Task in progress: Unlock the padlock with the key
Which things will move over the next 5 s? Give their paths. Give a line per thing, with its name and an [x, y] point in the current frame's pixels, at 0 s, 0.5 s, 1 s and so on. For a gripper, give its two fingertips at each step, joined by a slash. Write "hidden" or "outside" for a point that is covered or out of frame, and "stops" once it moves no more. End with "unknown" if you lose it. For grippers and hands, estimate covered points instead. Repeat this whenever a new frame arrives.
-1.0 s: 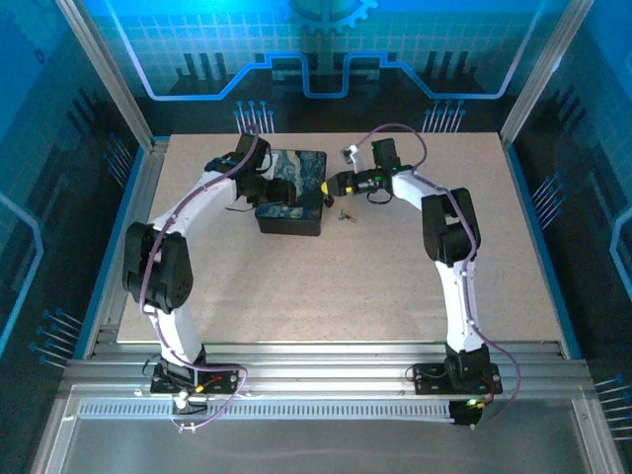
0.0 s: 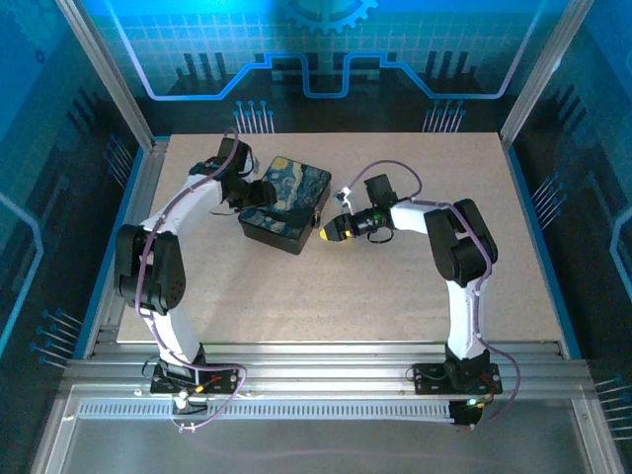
Starry Night patterned box: [285, 204] [283, 202] [282, 201] [282, 201] [282, 201] [282, 201] [283, 200] [283, 199] [295, 195] [300, 188] [304, 185]
small black padlock: [316, 219] [313, 217] [314, 215] [317, 214] [317, 214] [316, 213] [316, 213] [315, 213] [321, 210] [324, 210] [326, 210]
robot's right gripper: [321, 235]/[331, 232] [311, 229]/[326, 221] [313, 223]/[322, 219] [319, 224]/[324, 222] [321, 224]/[330, 221] [317, 213]/[327, 210] [318, 220]/[326, 218] [319, 222]/[321, 221] [324, 222]/[325, 222] [328, 220]/[329, 220] [329, 219]/[329, 220]

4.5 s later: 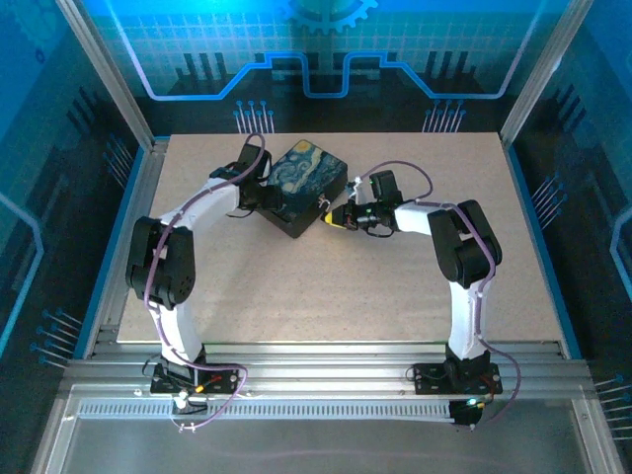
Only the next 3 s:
Starry Night patterned box: [300, 188] [304, 185] [307, 183] [311, 182] [312, 183] [306, 187] [304, 189]
small black padlock: [324, 210] [326, 210] [329, 209] [330, 208] [345, 209] [357, 218] [362, 221]
robot's left gripper: [257, 203]/[275, 203] [258, 203]/[276, 203] [289, 172]/[306, 170] [297, 179]/[312, 177] [297, 182]/[312, 179] [291, 185]/[307, 182] [252, 187]/[282, 178]
robot's right gripper: [328, 220]/[329, 220] [329, 219]/[329, 220] [329, 218]/[329, 218] [330, 216]/[331, 217] [341, 206]/[342, 207] [356, 216]/[359, 219] [373, 215]/[398, 225]

